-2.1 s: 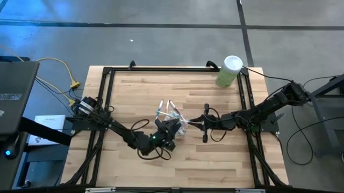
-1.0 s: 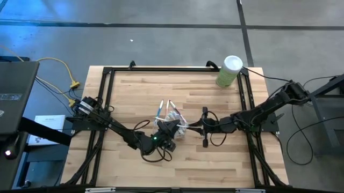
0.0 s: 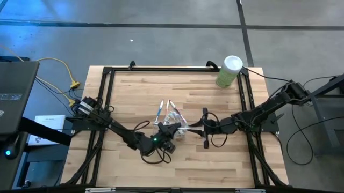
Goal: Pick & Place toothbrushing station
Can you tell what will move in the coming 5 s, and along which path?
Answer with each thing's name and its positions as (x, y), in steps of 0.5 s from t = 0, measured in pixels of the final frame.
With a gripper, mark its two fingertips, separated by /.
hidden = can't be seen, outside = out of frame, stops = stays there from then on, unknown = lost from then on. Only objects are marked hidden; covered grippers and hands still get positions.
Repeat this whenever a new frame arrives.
robot's left gripper: (181, 123)/(181, 124) (174, 129)/(175, 129) (166, 124)/(167, 125) (166, 125)/(166, 126) (154, 124)/(154, 125) (163, 126)/(163, 127) (171, 122)/(171, 123) (170, 125)/(170, 126) (171, 124)/(171, 125) (170, 129)/(170, 130) (169, 126)/(169, 128)
robot's right gripper: (187, 130)/(187, 128) (190, 133)/(190, 123) (192, 131)/(192, 123) (192, 131)/(192, 123) (190, 127)/(192, 119) stops

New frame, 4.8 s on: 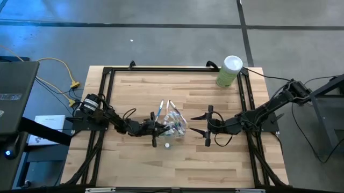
robot's left gripper: (170, 128)/(170, 129) (166, 126)/(167, 131) (159, 125)/(160, 130) (152, 116)/(155, 121) (151, 105)/(154, 109) (153, 109)/(155, 112) (151, 110)/(154, 112) (155, 114)/(158, 117) stops
robot's right gripper: (190, 128)/(191, 119) (190, 128)/(190, 119) (191, 125)/(192, 117) (191, 124)/(193, 116) (190, 122)/(192, 114) (190, 120)/(192, 112) (189, 117)/(191, 109) stops

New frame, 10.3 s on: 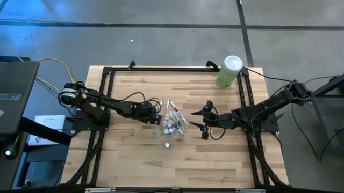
blue and white toothbrush: (159, 112) (159, 112) (157, 111) (149, 109) (144, 111) (140, 115) (138, 121) (138, 122) (139, 123) (140, 125) (143, 126)
robot's left gripper: (153, 118)/(156, 119) (150, 121)/(154, 121) (149, 121)/(149, 121) (140, 118)/(140, 118) (139, 121)/(139, 121) (138, 122)/(138, 122) (138, 122)/(138, 122) (138, 124)/(138, 124) (140, 123)/(140, 123) stops
robot's right gripper: (189, 122)/(191, 114) (189, 122)/(191, 114) (190, 122)/(191, 114) (190, 122)/(191, 114) (190, 122)/(192, 115) (190, 122)/(192, 115) (190, 122)/(191, 114) (190, 123)/(191, 115) (190, 123)/(191, 115) (189, 136)/(188, 128) (177, 141)/(175, 133)

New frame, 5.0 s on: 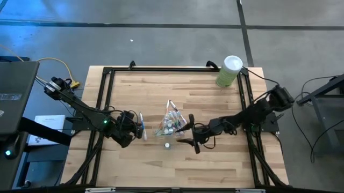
robot's left gripper: (141, 124)/(141, 124) (142, 125)/(143, 126) (146, 129)/(146, 135) (145, 132)/(144, 137) (143, 132)/(141, 137) (145, 133)/(142, 137) (147, 134)/(144, 137) (145, 137)/(142, 140) (143, 138)/(143, 138) (145, 141)/(145, 142) (148, 141)/(147, 141)

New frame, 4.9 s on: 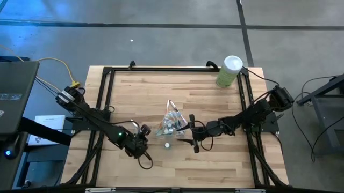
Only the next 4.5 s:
blue and white toothbrush: (139, 129) (145, 131) (163, 128) (175, 129) (176, 129) (177, 129) (187, 124) (199, 117) (191, 118) (183, 116)
robot's left gripper: (147, 140)/(147, 140) (152, 136)/(152, 136) (164, 127)/(164, 127) (177, 130)/(177, 130) (178, 128)/(178, 129) (176, 125)/(177, 129) (168, 121)/(171, 126) (161, 121)/(165, 126) (160, 114)/(164, 118) (158, 113)/(162, 117)
robot's right gripper: (177, 139)/(176, 131) (178, 141)/(177, 133) (176, 134)/(176, 126) (176, 133)/(176, 125) (175, 128)/(175, 127) (175, 129)/(175, 129) (182, 127)/(182, 127) (197, 119)/(197, 118) (188, 120)/(188, 119) (181, 120)/(181, 120)

